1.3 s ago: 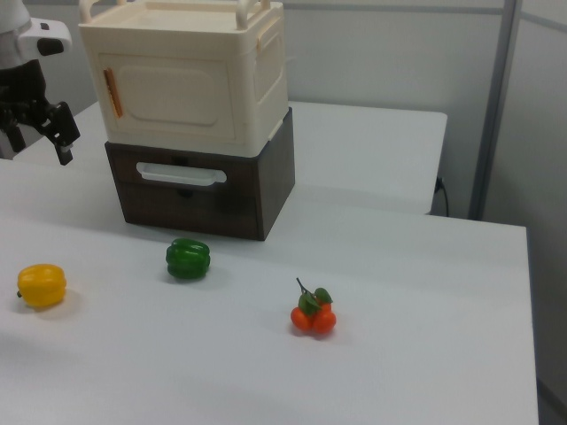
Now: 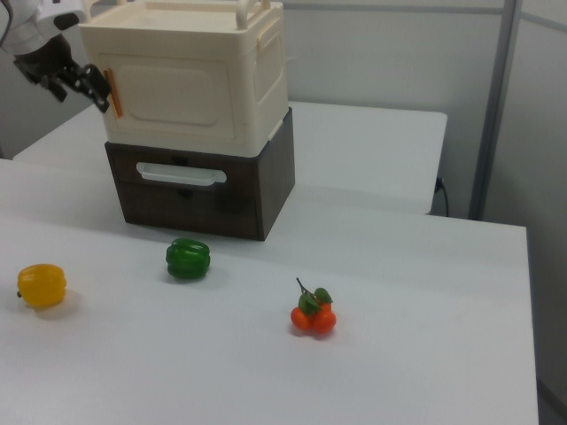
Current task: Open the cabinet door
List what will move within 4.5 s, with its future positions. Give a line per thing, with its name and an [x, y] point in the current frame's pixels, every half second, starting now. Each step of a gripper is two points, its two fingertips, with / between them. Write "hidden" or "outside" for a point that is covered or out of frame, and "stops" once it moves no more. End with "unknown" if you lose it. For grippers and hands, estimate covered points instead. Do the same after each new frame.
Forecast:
cream cabinet door with orange handle: [168, 98] [168, 98] [168, 98] [168, 98] [168, 98] [168, 105] [168, 111] [168, 118] [190, 125] [212, 132]
gripper: [105, 109]/[66, 99] [115, 86]/[86, 79] [117, 87]/[89, 81] [123, 88]/[102, 85] [116, 87]/[110, 86] [111, 92]/[105, 92] [101, 107]/[95, 106] [109, 143]/[101, 141] [119, 176]/[75, 168] [76, 167]/[28, 152]

